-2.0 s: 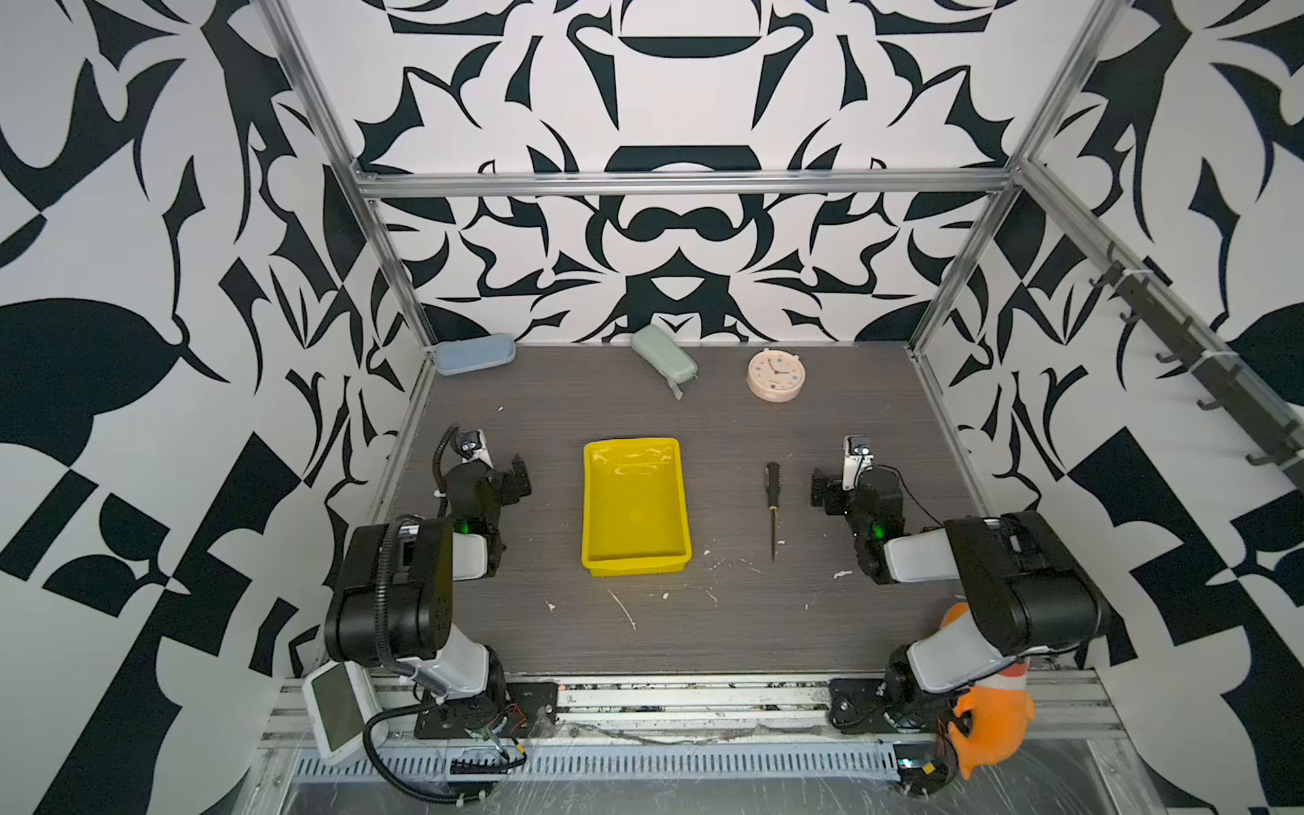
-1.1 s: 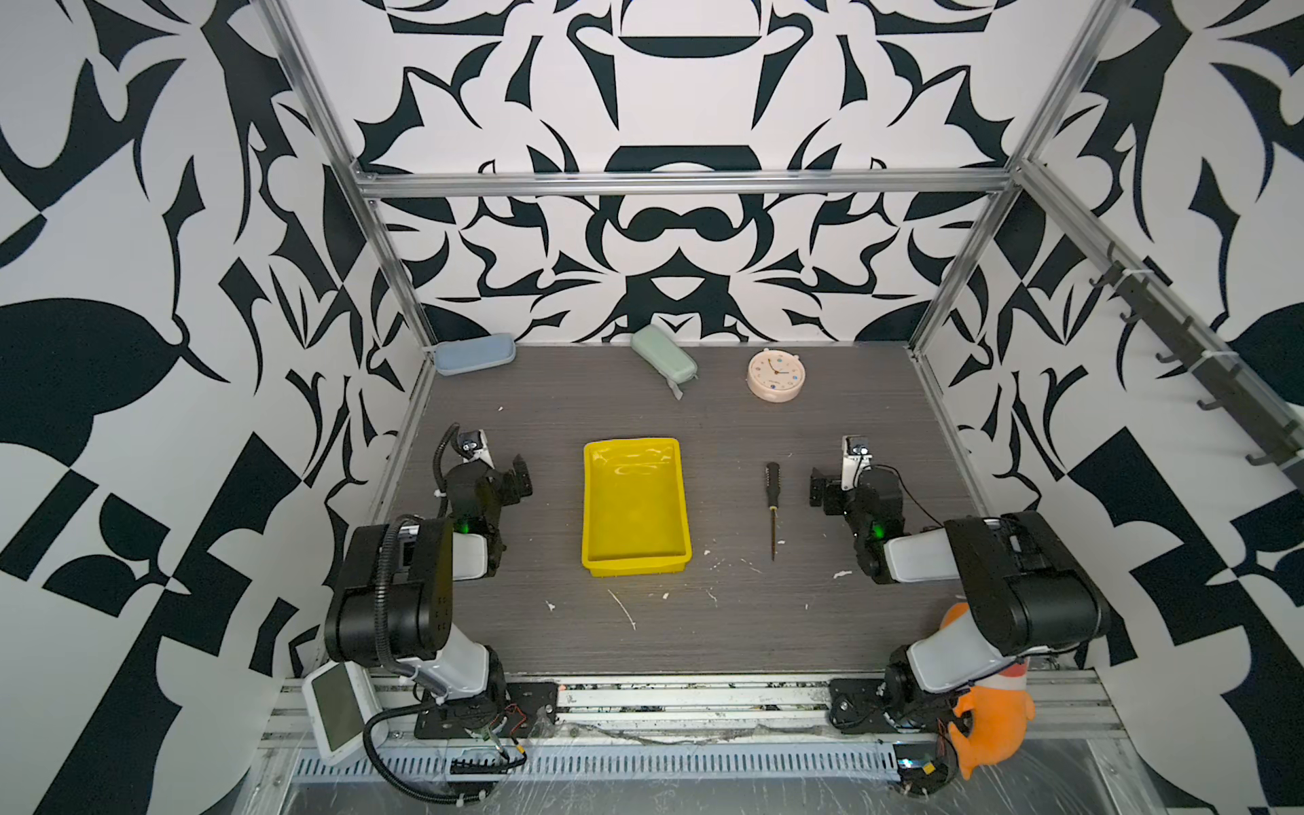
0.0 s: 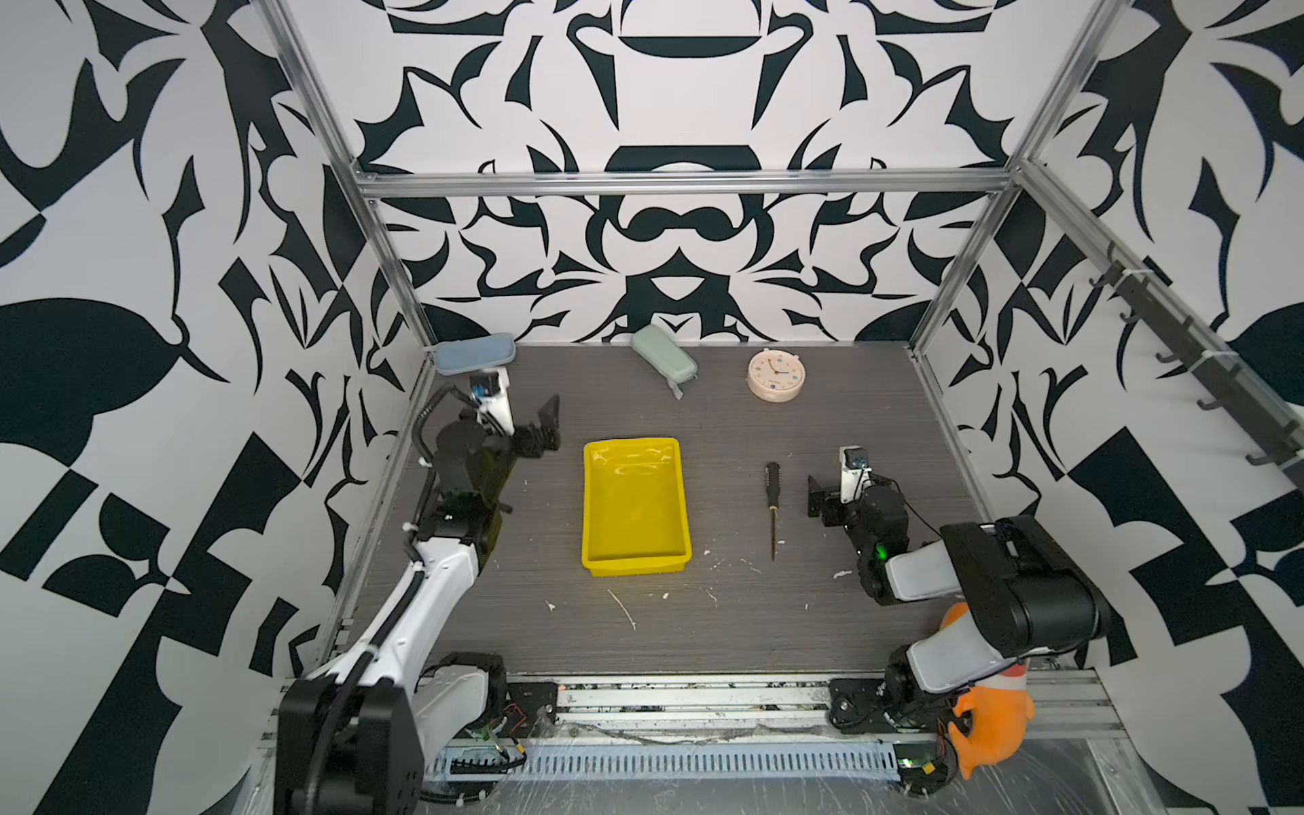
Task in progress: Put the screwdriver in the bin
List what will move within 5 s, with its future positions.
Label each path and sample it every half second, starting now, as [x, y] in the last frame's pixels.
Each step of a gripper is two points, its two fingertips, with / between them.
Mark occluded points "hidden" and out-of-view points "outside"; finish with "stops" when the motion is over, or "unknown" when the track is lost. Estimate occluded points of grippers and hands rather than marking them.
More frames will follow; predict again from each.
black-handled screwdriver: [772, 507] [772, 507] [772, 507] [772, 507] [772, 507] [772, 507] [769, 509] [764, 514] [739, 493] [692, 476] [636, 494]
left gripper: [518, 395]/[556, 395] [558, 430]/[583, 432] [532, 428]/[552, 426] [520, 437]/[546, 447] [514, 448]/[542, 462] [517, 453]/[545, 469] [516, 449]/[545, 465] [513, 449]/[542, 466] [518, 453]/[546, 469] [530, 451]/[556, 466] [534, 442]/[560, 454]
right gripper: [811, 477]/[841, 475] [805, 477]/[835, 475] [872, 414]/[894, 424] [863, 469]/[884, 456] [814, 487]/[831, 463] [762, 490]/[783, 482] [759, 493]/[779, 492] [758, 498]/[774, 498] [733, 476]/[749, 477] [687, 458]/[701, 459] [630, 476]/[644, 476]

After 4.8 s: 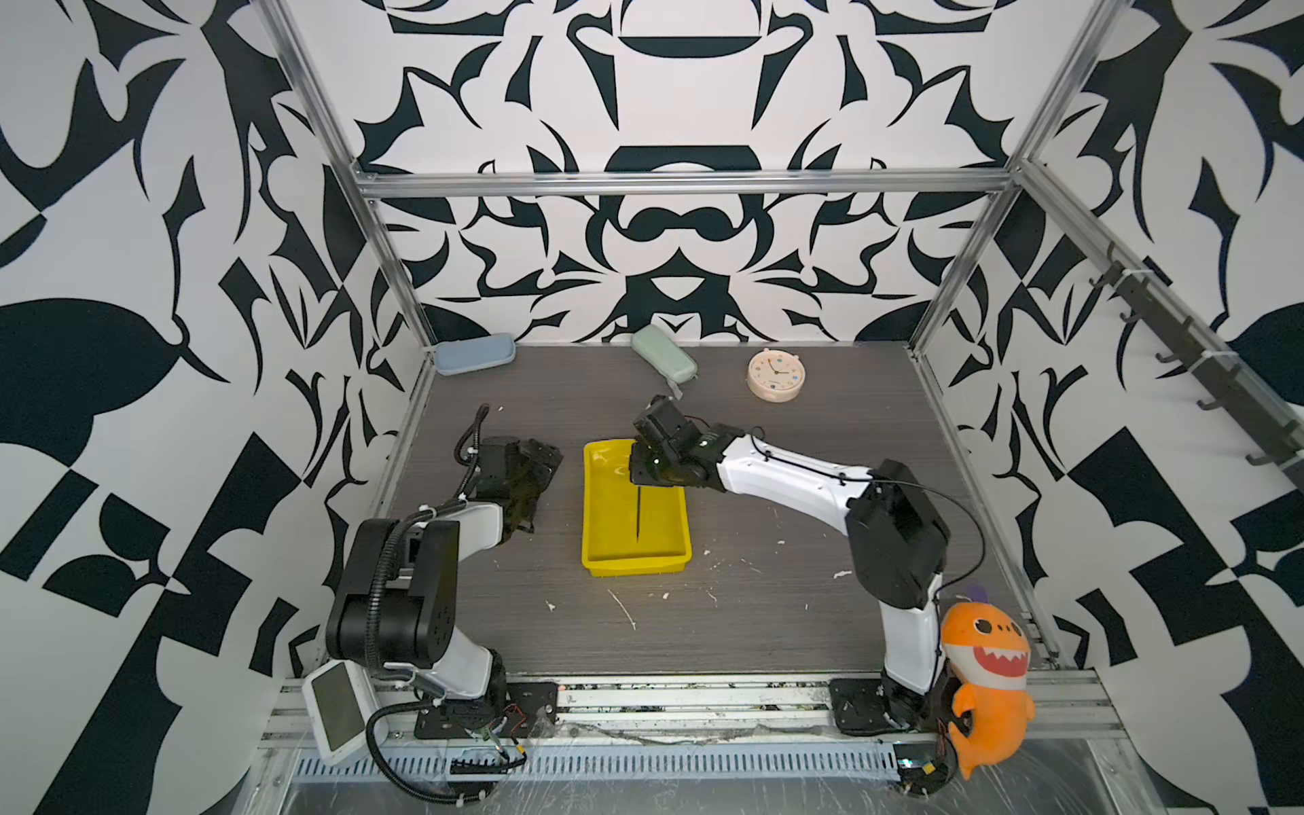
right gripper: [634, 471]/[648, 471] [623, 485]/[638, 485] [650, 471]/[666, 473] [623, 477]/[638, 477] [622, 472]/[642, 472] [675, 481]/[693, 472] [757, 486]/[773, 468] [784, 495]/[813, 480] [802, 478]/[832, 472] [821, 469]/[852, 469] [812, 472]/[843, 470]

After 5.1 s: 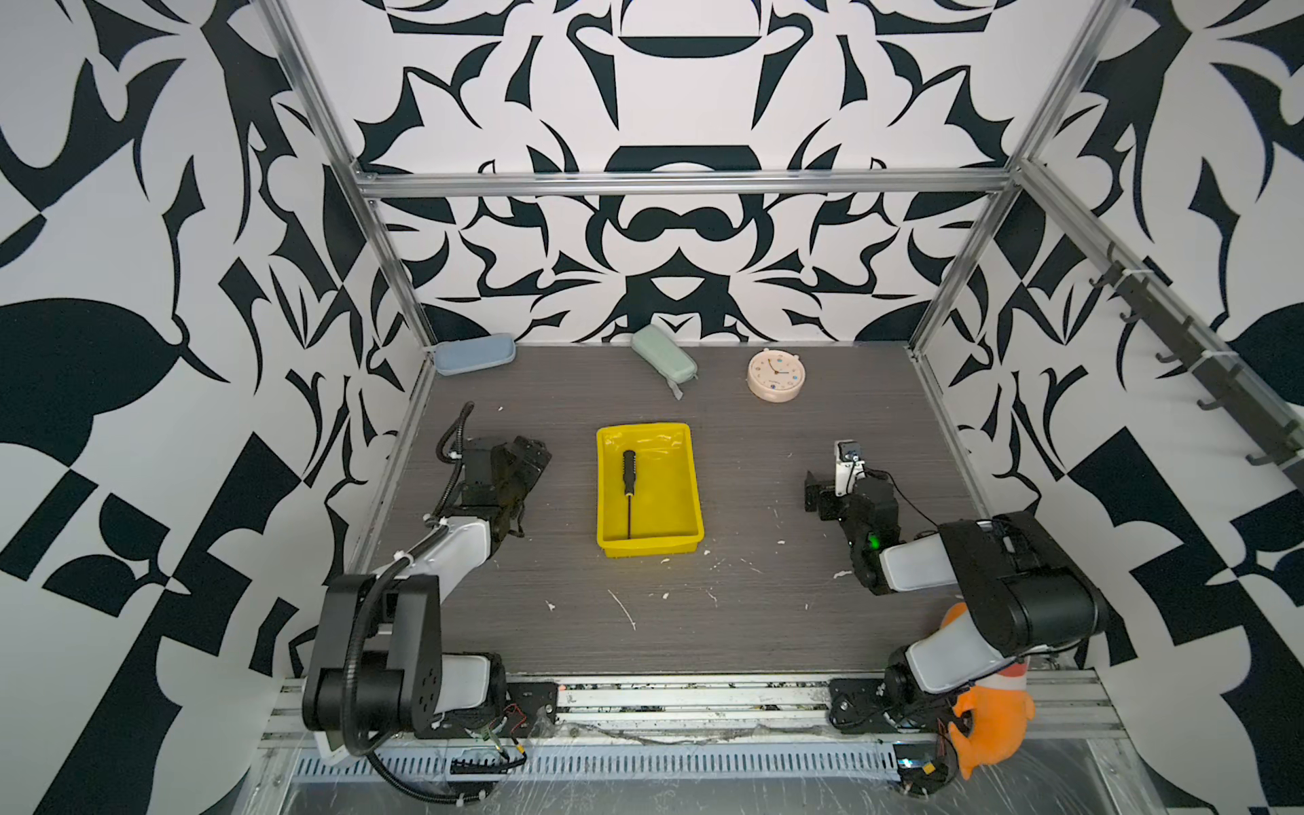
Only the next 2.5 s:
left gripper: [520, 438]/[546, 448] [496, 441]/[521, 455] [488, 448]/[517, 453] [490, 458]/[523, 458] [487, 469]/[519, 467] [485, 452]/[518, 450]

